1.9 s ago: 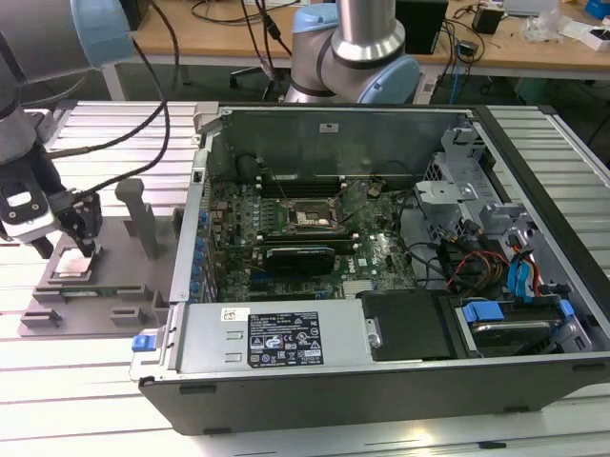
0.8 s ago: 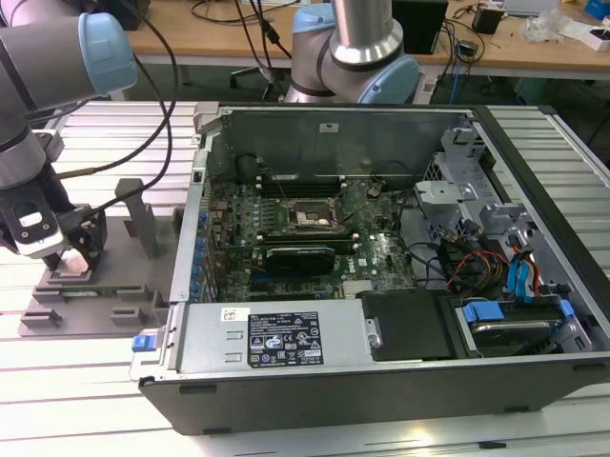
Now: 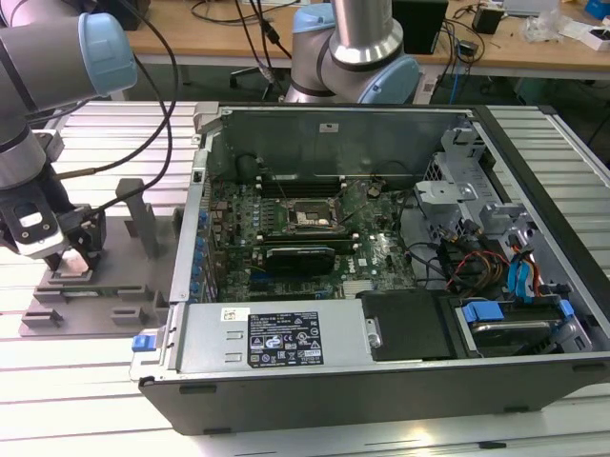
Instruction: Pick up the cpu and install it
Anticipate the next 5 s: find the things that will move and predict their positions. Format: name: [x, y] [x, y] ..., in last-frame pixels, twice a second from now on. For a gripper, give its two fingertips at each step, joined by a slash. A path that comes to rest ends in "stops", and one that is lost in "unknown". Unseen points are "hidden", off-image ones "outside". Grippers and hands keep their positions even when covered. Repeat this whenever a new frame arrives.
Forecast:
square silver CPU: [73, 262] [73, 262] [73, 262] [73, 261] [72, 259] [68, 255] [65, 250] [61, 245] [57, 240] [54, 237] [50, 231]
gripper: [97, 266]/[61, 267] [96, 266]/[64, 268] [96, 266]/[64, 267] [96, 266]/[64, 267] [95, 264]/[63, 265] [92, 260]/[60, 261] [90, 255]/[57, 257] [86, 249]/[52, 251] [84, 245]/[49, 246] [81, 241]/[46, 242] [77, 234]/[42, 236]

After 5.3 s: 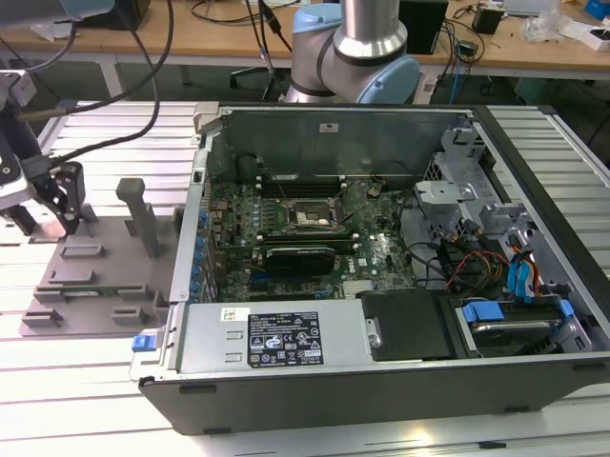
square silver CPU: [47, 228] [41, 220] [35, 212] [30, 204] [24, 196] [18, 188] [13, 179] [7, 171] [3, 162] [0, 154] [7, 152]
gripper: [76, 232]/[40, 233] [73, 226]/[36, 228] [68, 219]/[30, 220] [63, 211]/[25, 212] [58, 202]/[18, 203] [55, 196]/[14, 198] [51, 190]/[10, 191] [44, 178]/[1, 179] [38, 168]/outside [33, 160]/outside [34, 160]/outside

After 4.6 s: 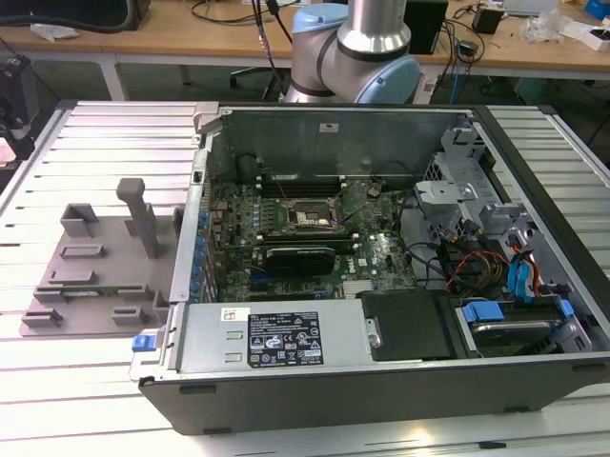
square silver CPU: [0, 152] [9, 152] [25, 152] [51, 153] [78, 153] [104, 153] [130, 153] [155, 153] [179, 152] [205, 153] [237, 153]
gripper: [33, 160]/outside [36, 160]/outside [63, 160]/[20, 161] [87, 160]/[44, 161] [114, 160]/[71, 161] [137, 161]/[95, 161] [163, 161]/[122, 161] [183, 161]/[142, 161] [206, 160]/[166, 161] [234, 160]/[194, 161] [257, 160]/[218, 160]

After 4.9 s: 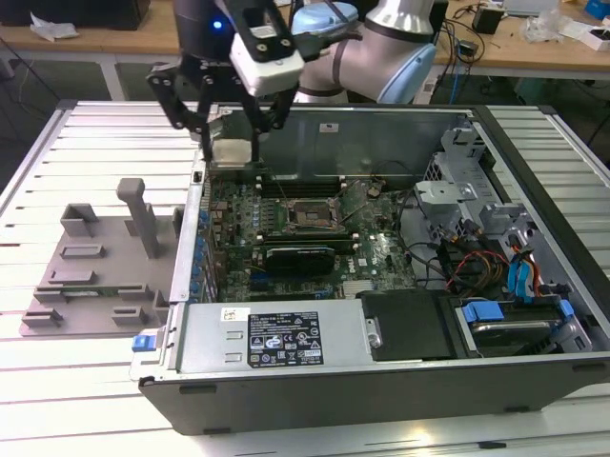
square silver CPU: [232, 153] [257, 154] [278, 155] [292, 157] [306, 158] [319, 160] [328, 161] [336, 162] [344, 163] stops
gripper: [254, 160]/[214, 160] [276, 159]/[238, 159] [300, 160]/[264, 160] [314, 162]/[279, 161] [325, 163]/[291, 162] [335, 165]/[302, 164] [345, 166]/[313, 165] [355, 166]/[323, 165] [360, 168]/[329, 167] [355, 167]/[325, 167] [355, 168]/[325, 167]

